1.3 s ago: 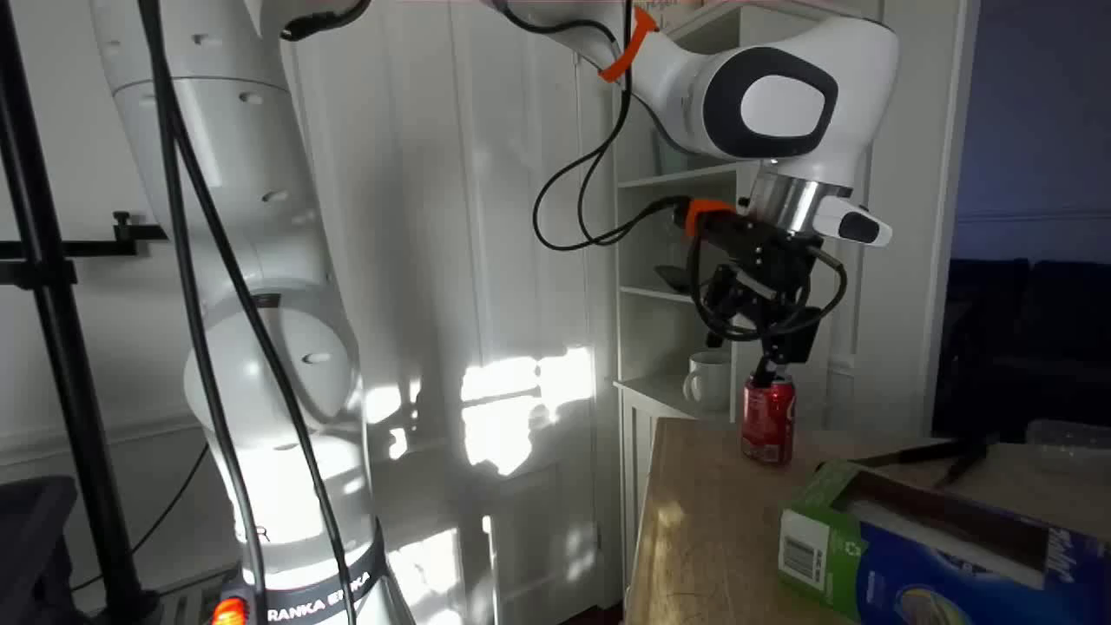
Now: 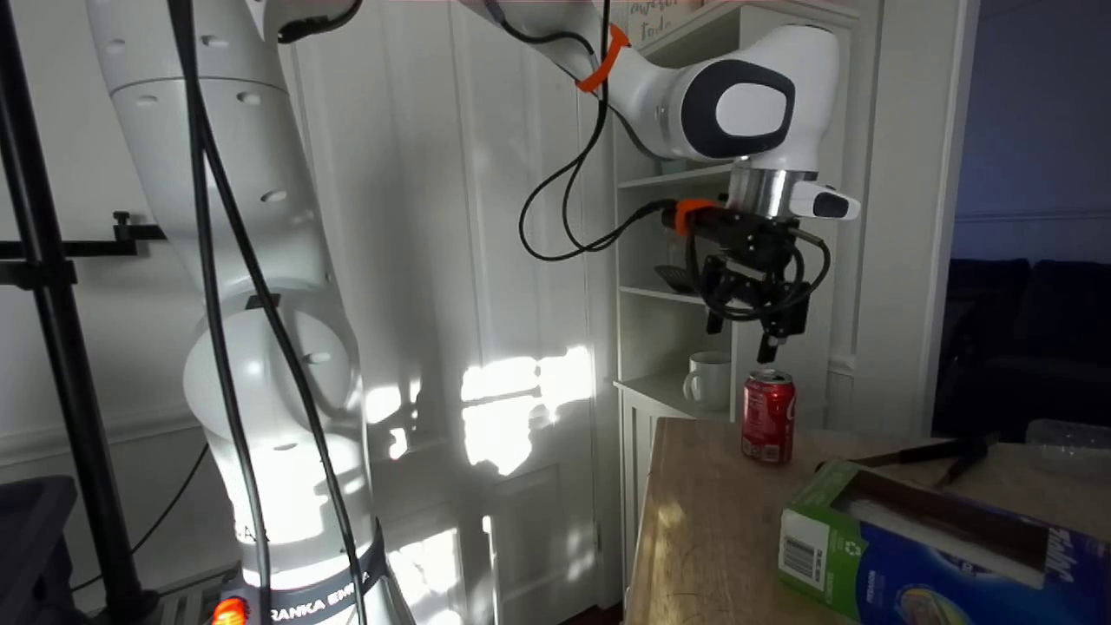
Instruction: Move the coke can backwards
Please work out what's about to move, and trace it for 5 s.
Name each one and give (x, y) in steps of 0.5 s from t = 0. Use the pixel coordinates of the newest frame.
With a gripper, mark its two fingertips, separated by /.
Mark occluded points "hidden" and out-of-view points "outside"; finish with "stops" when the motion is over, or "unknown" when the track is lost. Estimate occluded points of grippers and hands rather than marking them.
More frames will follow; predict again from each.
red coke can: (767, 418) (767, 418) (767, 418) (768, 418) (781, 412) (871, 361) (983, 307) hidden hidden hidden hidden
black robot gripper: (712, 333)/(764, 363) (723, 345)/(780, 361) (731, 365)/(785, 380) (736, 380)/(787, 395) (754, 385)/(795, 399) (837, 333)/(886, 343) (941, 278)/(1000, 284) outside outside outside outside

